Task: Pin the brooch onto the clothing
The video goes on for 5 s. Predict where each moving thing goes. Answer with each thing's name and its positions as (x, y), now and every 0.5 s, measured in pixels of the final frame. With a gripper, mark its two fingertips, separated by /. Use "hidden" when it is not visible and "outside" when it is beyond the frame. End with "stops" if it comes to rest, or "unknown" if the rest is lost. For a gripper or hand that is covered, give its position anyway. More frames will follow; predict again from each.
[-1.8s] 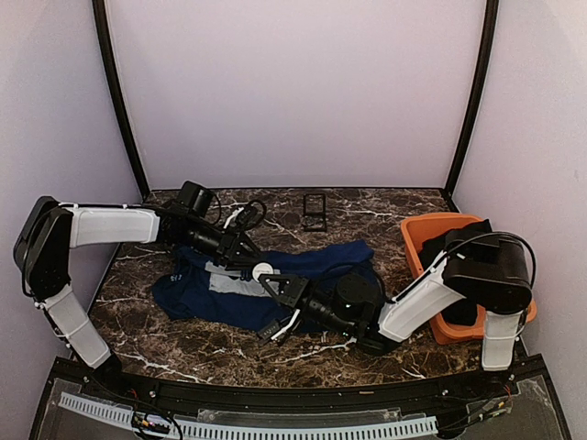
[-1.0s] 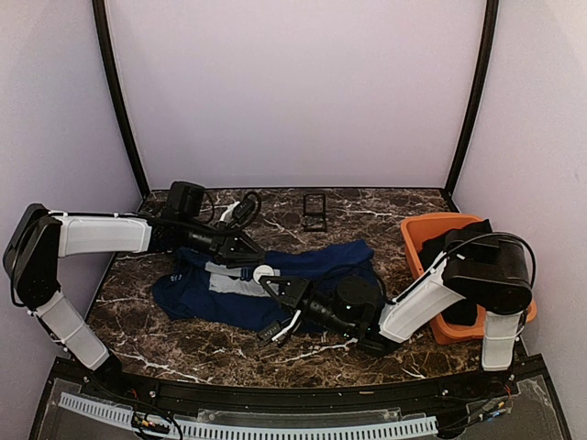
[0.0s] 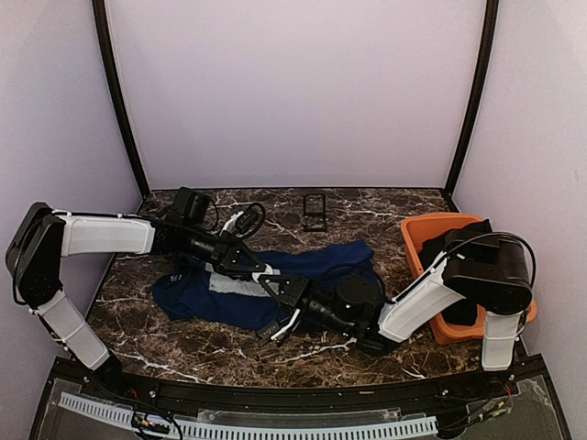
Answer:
round brooch with white back: (263, 273) (263, 273) (251, 235) (245, 211) (247, 211) (247, 212) (248, 212) (249, 214) (248, 213) (248, 213) (268, 224)
robot's left gripper: (264, 271)/(264, 269) (264, 270)/(264, 269) (255, 244)/(255, 243) (242, 204)/(242, 204) (244, 203)/(243, 202) (245, 206)/(244, 206) (246, 209)/(246, 208) (247, 210)/(247, 209) (247, 209)/(247, 209) (247, 209)/(246, 208) (252, 210)/(252, 203)
robot's right gripper: (260, 279)/(260, 279) (260, 280)/(260, 279) (265, 265)/(269, 241) (293, 180)/(326, 157) (287, 207)/(297, 207) (268, 205)/(271, 207) (257, 208)/(260, 210) (253, 219)/(255, 220) (253, 218)/(254, 218) (253, 216)/(253, 216) (271, 227)/(272, 227)

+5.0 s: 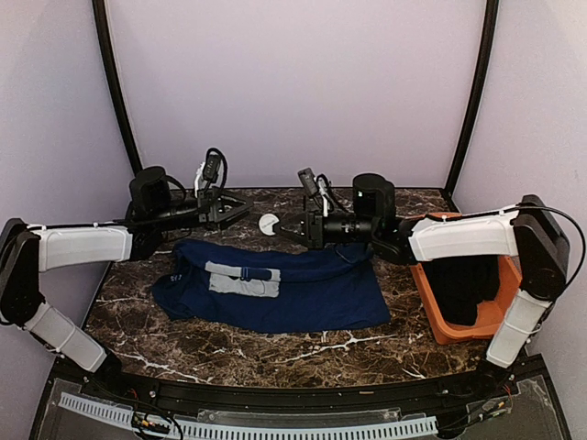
robot's left gripper: (252, 209)/(252, 202) (271, 245)/(272, 241) (267, 235)/(267, 232) (267, 235)/(266, 231) (267, 236)/(267, 234) (267, 236)/(267, 235) (267, 238)/(267, 237) (264, 245)/(265, 244) (261, 245)/(262, 244) (259, 248)/(262, 246) (253, 223)/(251, 219)
robot's right gripper: (274, 228)/(274, 228) (279, 227)/(279, 227) (278, 236)/(278, 236) (278, 237)/(279, 237) (276, 238)/(276, 238) (275, 237)/(275, 237) (274, 239)/(274, 239) (270, 244)/(271, 244) (266, 244)/(266, 243) (262, 244)/(263, 244) (264, 228)/(264, 228)

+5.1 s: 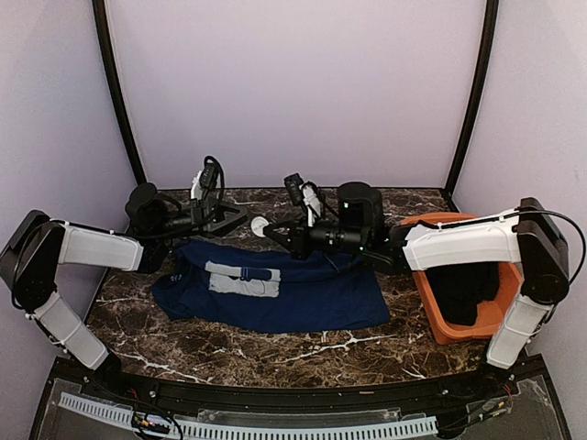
round brooch with white back: (260, 226) (278, 234) (310, 264) (307, 267) (307, 267) (307, 267) (307, 267) (307, 267) hidden hidden hidden
robot's left gripper: (251, 215)/(247, 211) (242, 220)/(246, 214) (221, 221)/(240, 221) (204, 208)/(232, 214) (207, 212)/(238, 222) (208, 216)/(239, 224) (209, 217)/(240, 223) (209, 216)/(240, 223) (211, 218)/(242, 224) (212, 219)/(243, 225) (227, 221)/(253, 225)
robot's right gripper: (266, 230)/(266, 229) (282, 237)/(282, 237) (311, 242)/(315, 242) (325, 238)/(325, 238) (299, 249)/(313, 246) (292, 263)/(311, 260) (295, 269)/(314, 265) (299, 269)/(314, 266) (307, 263)/(314, 262) (317, 259)/(318, 259) (326, 236)/(327, 236)

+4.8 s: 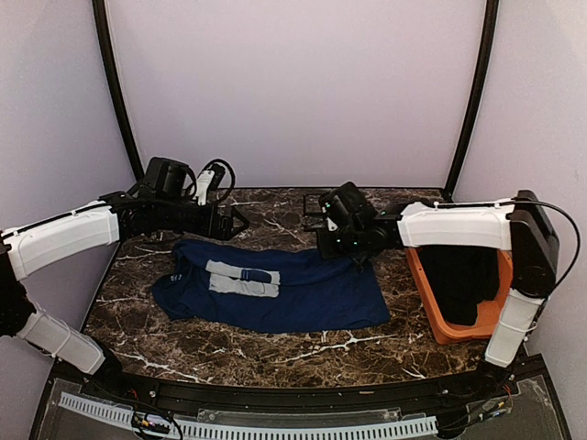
round brooch with white back: hidden (300, 227) (289, 227) (282, 222) (277, 225) (276, 226) (276, 229) (276, 232) (277, 235) (278, 235) (298, 227)
robot's left gripper: (220, 219)/(248, 224) (252, 223)/(265, 225) (268, 225)/(270, 228) (271, 230)/(272, 233) (271, 232)/(272, 233) (271, 235)/(271, 235) (271, 237)/(271, 238) (271, 241)/(271, 242) (272, 242)/(272, 243) (271, 240)/(273, 243) (266, 240)/(273, 245)
robot's right gripper: (324, 244)/(325, 244) (310, 232)/(310, 232) (291, 227)/(291, 227) (287, 221)/(287, 221) (280, 226)/(280, 226) (278, 232)/(281, 227) (282, 223)/(289, 213) (277, 230)/(281, 224) (281, 230)/(282, 230) (283, 230)/(283, 230) (297, 227)/(298, 226)

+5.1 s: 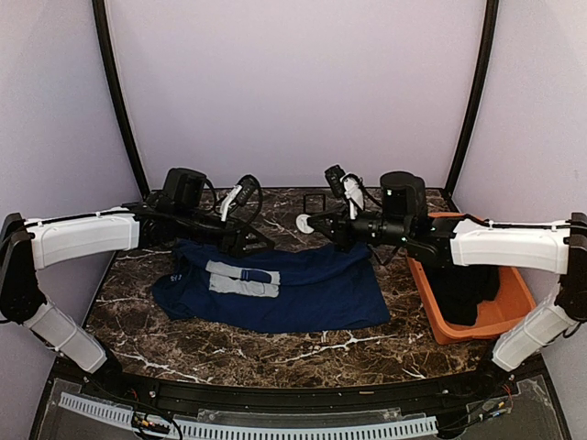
round brooch with white back: (305, 224) hidden hidden hidden hidden (353, 256) (353, 258) (351, 258) (342, 258) (339, 261) (336, 262)
robot's left gripper: (262, 238)/(273, 246) (249, 229)/(270, 242) (288, 243)/(305, 264) (306, 259)/(317, 279) (311, 271)/(318, 286) (312, 279)/(315, 285) (313, 280)/(314, 281) (315, 275)/(315, 276) (317, 266)/(318, 267) stops
robot's right gripper: (309, 221)/(309, 220) (333, 225)/(333, 225) (358, 230)/(358, 230) (369, 233)/(370, 234) (369, 241)/(369, 241) (358, 248)/(359, 248) (358, 250)/(358, 250) (355, 254)/(355, 254) (346, 255)/(346, 255) (343, 257)/(343, 257) (341, 258)/(341, 258)

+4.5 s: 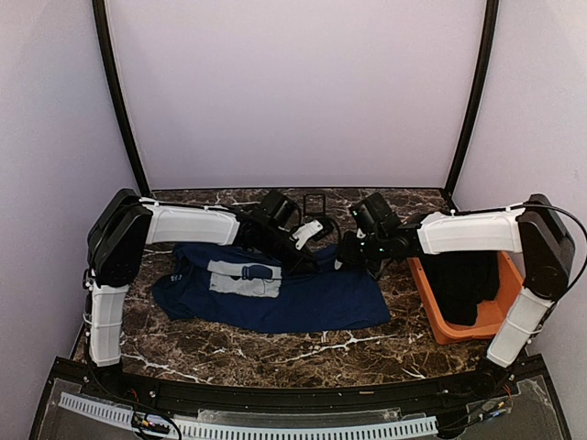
round brooch with white back: (338, 261) (336, 262) (334, 262) (334, 262) (335, 262) (335, 263) (334, 264) (332, 266) (330, 269) (329, 272) (328, 276)
robot's right gripper: (343, 257)/(343, 257) (341, 258)/(341, 258) (336, 257)/(337, 257) (334, 260)/(334, 261) (336, 262)/(337, 262) (337, 254)/(338, 255) (337, 261)/(337, 261) (335, 258)/(335, 258) (330, 262)/(330, 262) (335, 266)/(335, 266) (330, 270)/(331, 270)

